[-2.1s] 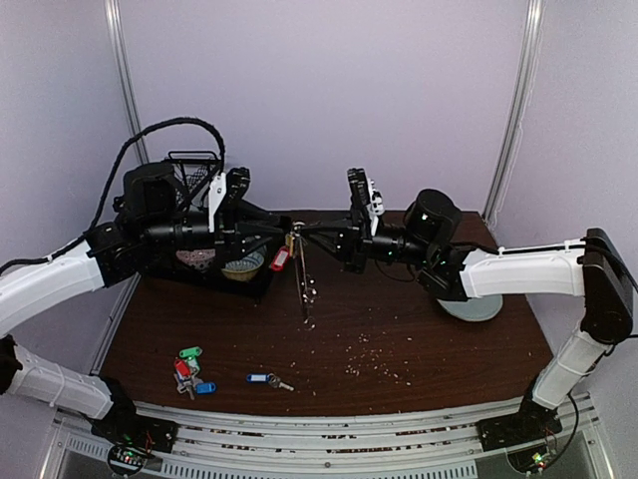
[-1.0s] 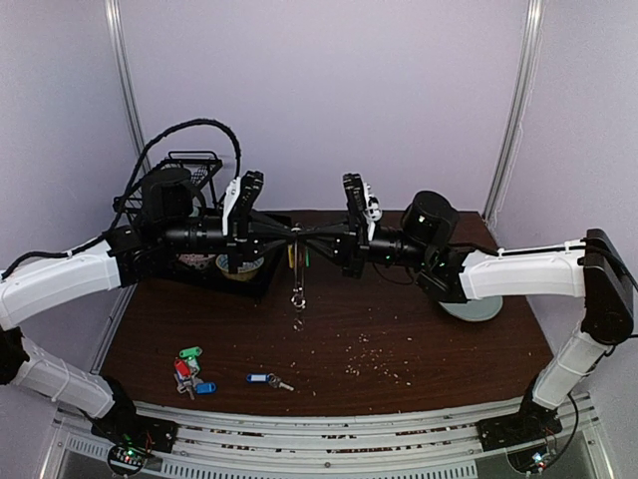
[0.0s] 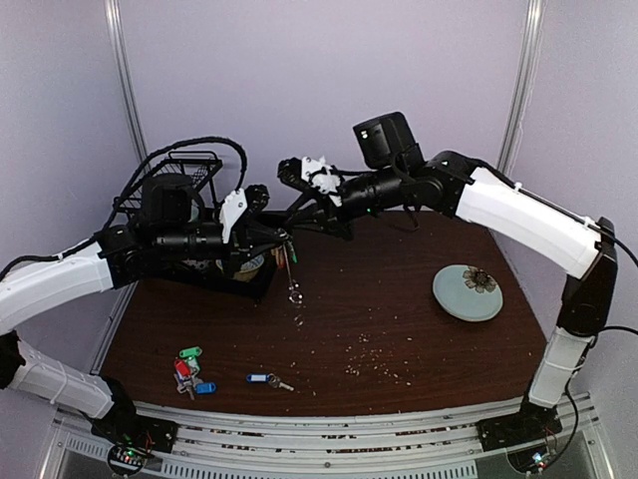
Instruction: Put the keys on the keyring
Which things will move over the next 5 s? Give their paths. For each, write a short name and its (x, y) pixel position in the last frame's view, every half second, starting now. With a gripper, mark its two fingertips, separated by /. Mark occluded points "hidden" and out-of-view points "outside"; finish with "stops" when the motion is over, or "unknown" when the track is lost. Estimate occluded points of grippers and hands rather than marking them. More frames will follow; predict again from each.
large metal keyring with tagged keys: (291, 272) (287, 273) (285, 274) (285, 275) (290, 269) (291, 258) (292, 257) (287, 252) (309, 244) (299, 245) (292, 253)
left gripper: (286, 236)/(285, 241) (283, 236)/(282, 241) (281, 237)/(280, 242) (281, 237)/(280, 242) (284, 229)/(281, 238) (282, 223)/(280, 243) (281, 218)/(280, 242) (279, 219)/(277, 241) (284, 220)/(285, 235) (284, 230)/(287, 250) (271, 221)/(273, 238)
right gripper: (286, 215)/(287, 227) (283, 231)/(287, 239) (281, 233)/(285, 241) (281, 233)/(285, 241) (289, 230)/(292, 235) (291, 214)/(293, 220) (288, 211)/(290, 217) (287, 207)/(289, 213) (288, 202)/(286, 208) (294, 205)/(294, 211) (296, 212)/(297, 218)

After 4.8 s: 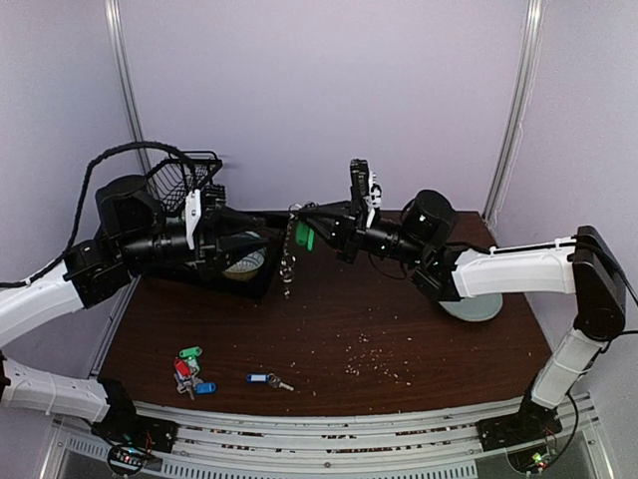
large metal keyring with tagged keys: (293, 249) (291, 260) (284, 268) (280, 267) (284, 266) (286, 270) (286, 270) (285, 270) (286, 263) (298, 255) (298, 250)
left gripper: (266, 222)/(269, 241) (278, 221)/(278, 234) (285, 223)/(283, 231) (285, 227)/(284, 232) (285, 229)/(284, 234) (284, 233)/(283, 238) (281, 234)/(280, 239) (278, 235)/(277, 240) (279, 226)/(278, 239) stops
right gripper: (297, 210)/(298, 216) (294, 217)/(295, 223) (289, 224)/(290, 229) (288, 226)/(289, 231) (287, 228)/(289, 236) (286, 213)/(285, 227) (281, 218)/(282, 231) (276, 232)/(280, 240) (281, 223)/(284, 229) (282, 209)/(284, 215) (283, 205)/(283, 211)

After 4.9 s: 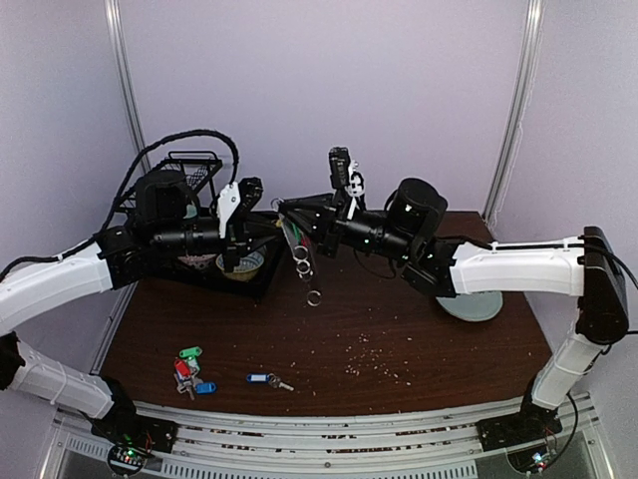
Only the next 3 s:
large metal keyring with tagged keys: (300, 250) (293, 249) (287, 248) (303, 263) (327, 283) (337, 298) (339, 302)
left gripper: (281, 226)/(281, 235) (280, 225)/(282, 243) (278, 224)/(284, 251) (278, 222)/(284, 254) (277, 220)/(285, 256) (277, 220)/(285, 256) (277, 224)/(272, 252)
right gripper: (279, 204)/(279, 210) (291, 207)/(292, 213) (303, 210)/(304, 216) (321, 235)/(323, 242) (340, 267)/(343, 276) (354, 289)/(358, 299) (393, 276)/(397, 287)

